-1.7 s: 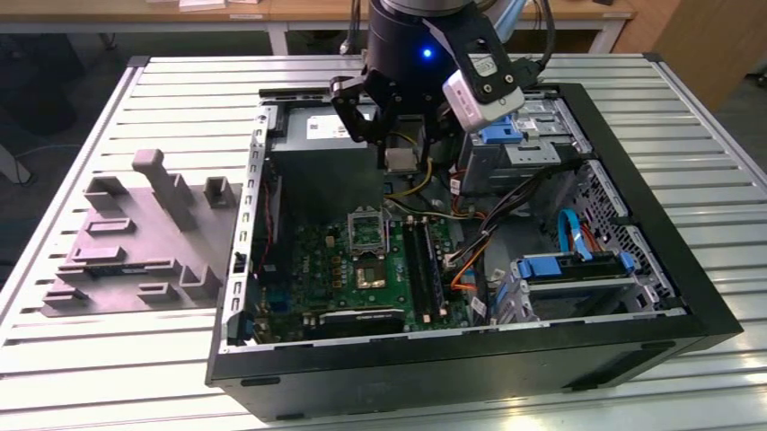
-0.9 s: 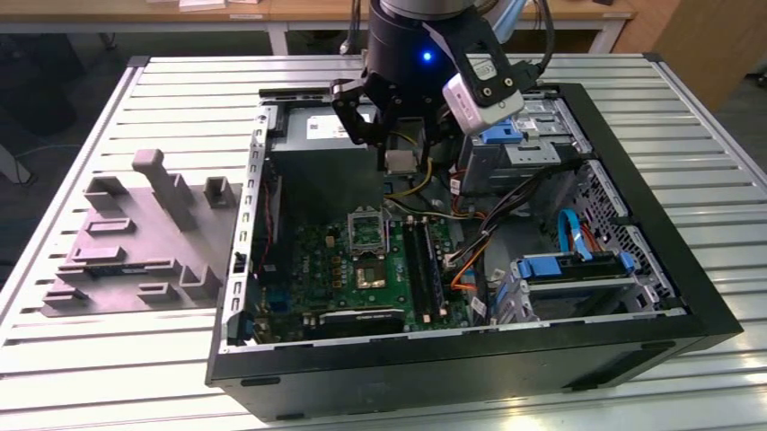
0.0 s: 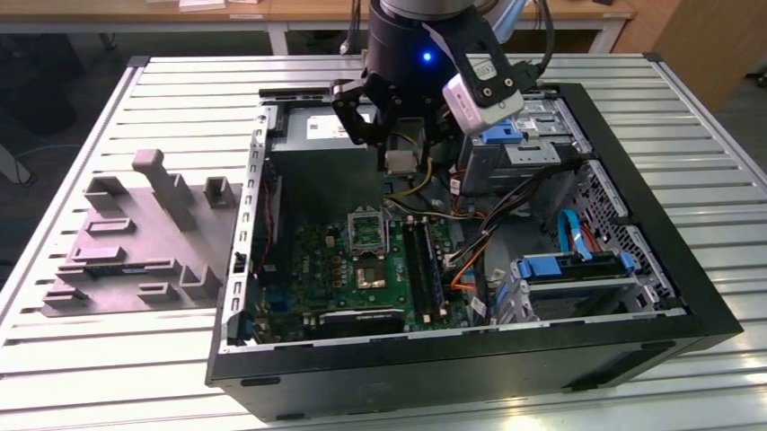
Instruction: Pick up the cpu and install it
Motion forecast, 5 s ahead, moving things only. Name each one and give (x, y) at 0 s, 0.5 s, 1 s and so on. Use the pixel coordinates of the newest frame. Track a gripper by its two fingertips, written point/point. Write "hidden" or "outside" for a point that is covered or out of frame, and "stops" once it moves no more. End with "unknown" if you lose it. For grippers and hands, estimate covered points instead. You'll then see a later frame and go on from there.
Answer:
silver square CPU: (400, 160) (398, 167) (396, 174) (394, 181) (392, 187) (390, 193) (389, 200) (387, 205) stops
gripper: (421, 167)/(387, 169) (422, 172)/(387, 174) (421, 180)/(387, 182) (415, 187)/(381, 189) (410, 193)/(376, 195) (410, 200)/(376, 202) (410, 206)/(376, 209) (408, 211)/(374, 214) stops

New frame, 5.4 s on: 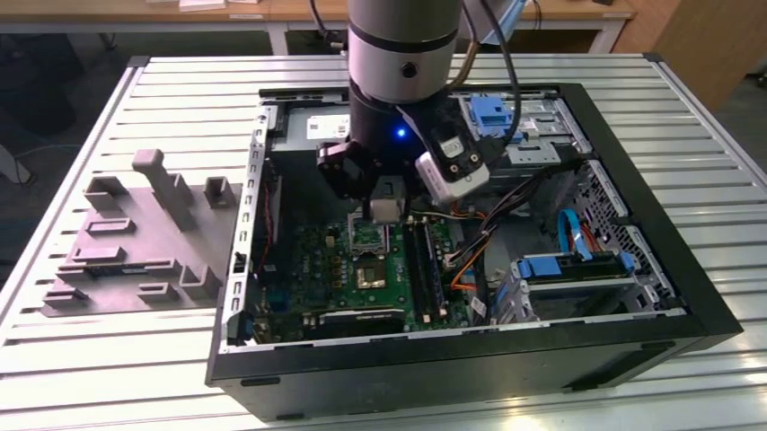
silver square CPU: (385, 211) (384, 215) (383, 220) (382, 225) (380, 230) (378, 235) (376, 240) (375, 244) (374, 248) stops
gripper: (406, 216)/(373, 219) (405, 221)/(373, 224) (404, 227)/(372, 229) (403, 233)/(371, 235) (400, 237)/(369, 240) (399, 242)/(368, 244) (398, 246)/(367, 248) (396, 250)/(366, 252) stops

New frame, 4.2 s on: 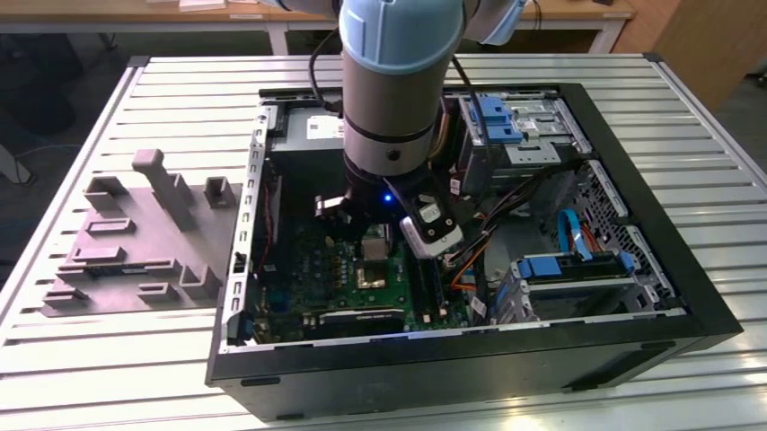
silver square CPU: (374, 249) (374, 250) (374, 252) (374, 254) (374, 258) (374, 262) (373, 265) (372, 268) stops
gripper: (396, 254)/(366, 256) (396, 254)/(366, 257) (395, 255)/(366, 257) (395, 260)/(366, 262) (396, 264)/(366, 266) (395, 268)/(366, 270) (394, 271)/(365, 274) (393, 274)/(364, 276) stops

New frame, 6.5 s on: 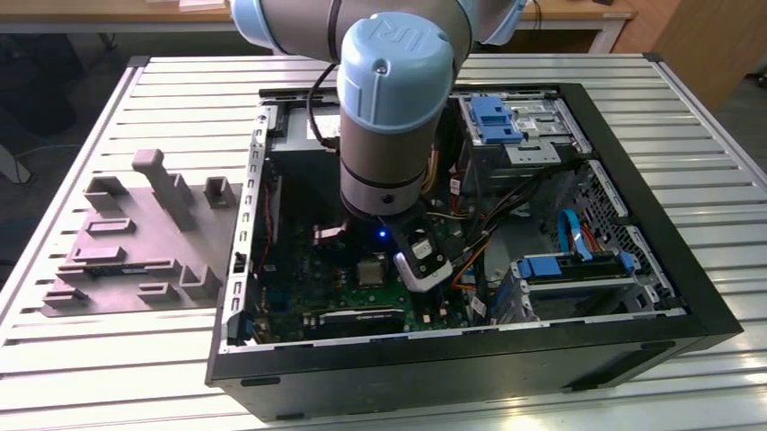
gripper: (392, 278)/(362, 280) (396, 277)/(358, 280) (396, 272)/(357, 275) (388, 269)/(364, 271) (380, 269)/(372, 270) (376, 269)/(376, 269) (376, 269)/(376, 269) (376, 269)/(376, 269) (376, 269)/(376, 269) (376, 265)/(376, 265) (376, 258)/(376, 258)

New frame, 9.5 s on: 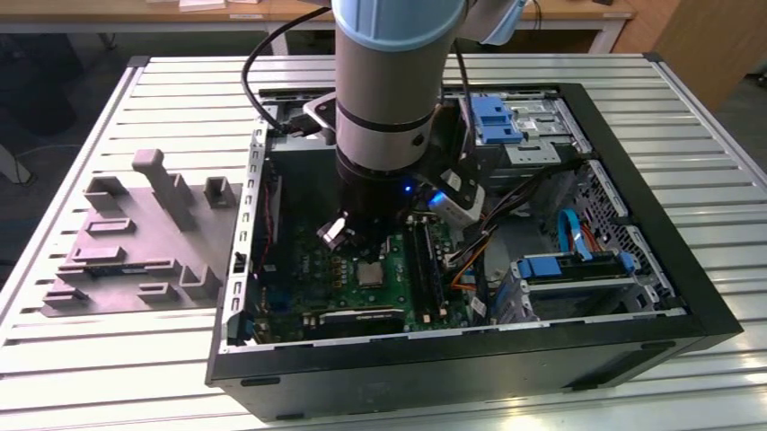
gripper: (375, 262)/(375, 262) (375, 262)/(375, 262) (375, 263)/(375, 263) (375, 259)/(375, 260) (374, 248)/(374, 249) (374, 245)/(374, 245) (374, 244)/(373, 244) (374, 244)/(373, 244) (378, 244)/(378, 244) stops

